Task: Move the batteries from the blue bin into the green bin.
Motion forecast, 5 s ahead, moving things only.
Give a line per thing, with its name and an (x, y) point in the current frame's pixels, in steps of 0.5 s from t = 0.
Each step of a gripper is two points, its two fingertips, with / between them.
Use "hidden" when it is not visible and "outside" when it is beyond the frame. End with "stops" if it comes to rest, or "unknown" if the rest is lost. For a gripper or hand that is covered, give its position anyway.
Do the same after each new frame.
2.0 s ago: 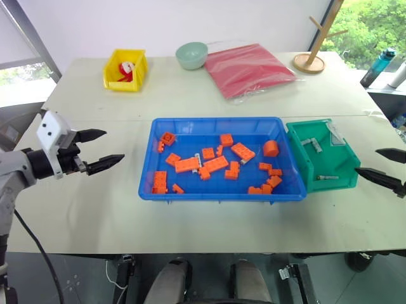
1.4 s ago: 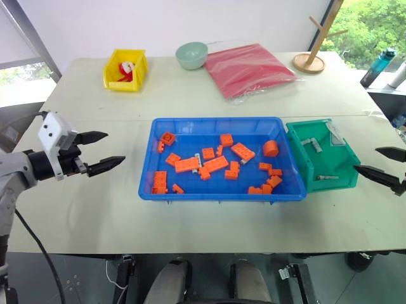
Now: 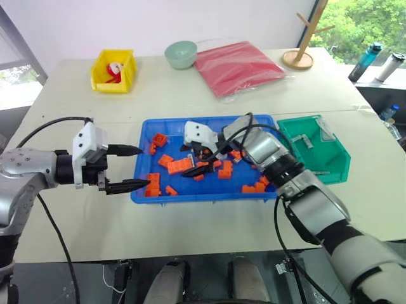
grey battery: (187, 168) (185, 169) (183, 170) (180, 170) (182, 170) (182, 170) (186, 161) (271, 132) hidden hidden hidden
long orange brick: (180, 166) (174, 162) (159, 146) (165, 151) (168, 151) (169, 151) (170, 151) (176, 150) stops
square orange brick: (166, 161) (164, 162) (160, 163) (156, 167) (157, 167) (157, 167) (158, 167) (164, 165) stops
left gripper: (144, 151)/(151, 182) (143, 148)/(152, 177) (144, 143)/(154, 173) (145, 143)/(155, 173) (145, 143)/(155, 174) (146, 143)/(156, 174) (147, 143)/(158, 173) (159, 139)/(169, 170) (163, 138)/(172, 169) (159, 139)/(169, 170) (155, 139)/(167, 170)
right gripper: (180, 149)/(181, 175) (172, 154)/(171, 168) (160, 142)/(160, 156) (182, 155)/(185, 177) (179, 156)/(183, 181) (178, 160)/(180, 181) (179, 153)/(182, 171) (270, 122)/(261, 137) (281, 128)/(269, 142) (233, 134)/(225, 153) (192, 140)/(188, 163)

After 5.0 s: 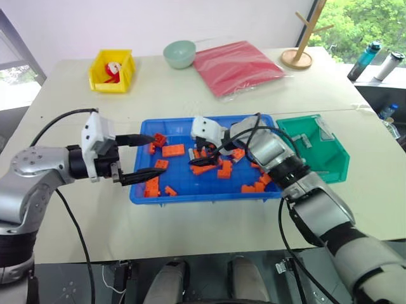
grey battery: hidden hidden hidden hidden hidden (296, 158) (296, 158) (298, 158) (303, 160) (306, 161) hidden
grey battery: (192, 156) (192, 155) (191, 155) (182, 154) (171, 152) (171, 152) (171, 153) (180, 151) (274, 143) (316, 150) (318, 161)
long orange brick: (173, 150) (173, 150) (171, 151) (164, 154) (156, 158) (155, 158) (155, 158) (159, 163) (163, 161) stops
long orange brick: (210, 163) (214, 160) (223, 154) (226, 152) (229, 151) (228, 151) (228, 151) hidden (234, 150) stops
long orange brick: (235, 150) (235, 150) (239, 145) (239, 144) (240, 143) hidden (239, 141) (240, 142) (244, 142) stops
square orange brick: (161, 165) (161, 165) (159, 167) (157, 168) (157, 169) (157, 169) (157, 169) (166, 173) (170, 172) stops
small orange brick: (197, 168) (201, 166) (209, 158) (209, 157) (209, 157) (208, 157) (208, 157) (209, 157) (212, 156) stops
square orange brick: (200, 153) (200, 153) (199, 152) (203, 148) (212, 141) (213, 138) (213, 137) (214, 137) (219, 137) stops
small orange brick: (227, 165) (228, 166) (225, 166) (227, 167) (232, 168) (232, 168) (231, 168) (232, 169) (236, 169) stops
narrow orange brick: (224, 174) (224, 174) (221, 174) (220, 177) (220, 182) (220, 182) (220, 182) (221, 182) (225, 181) stops
left gripper: (155, 139)/(167, 170) (152, 135)/(164, 165) (152, 134)/(164, 164) (152, 133)/(164, 163) (146, 132)/(158, 161) (131, 135)/(143, 161) (134, 132)/(147, 161) (140, 134)/(153, 163) (169, 136)/(179, 166) (181, 137)/(188, 167) (179, 139)/(186, 170)
right gripper: (192, 140)/(188, 163) (192, 143)/(190, 165) (193, 146)/(192, 167) (193, 149)/(191, 164) (188, 150)/(186, 161) (178, 144)/(174, 161) (165, 148)/(165, 164) (178, 146)/(177, 154) (276, 141)/(269, 147) (305, 143)/(298, 149) (272, 146)/(269, 155)

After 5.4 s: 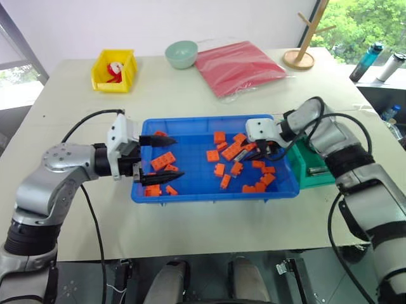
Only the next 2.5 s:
grey battery: (241, 156) (241, 145) (243, 130) (280, 124) (308, 152) (317, 163)
left gripper: (177, 141)/(185, 173) (175, 137)/(183, 169) (175, 134)/(183, 166) (168, 133)/(178, 162) (158, 131)/(168, 157) (138, 127)/(150, 152)
right gripper: (246, 149)/(246, 159) (244, 139)/(244, 148) (245, 127)/(243, 135) (289, 118)/(282, 128) (333, 137)/(317, 153) (360, 150)/(341, 169)

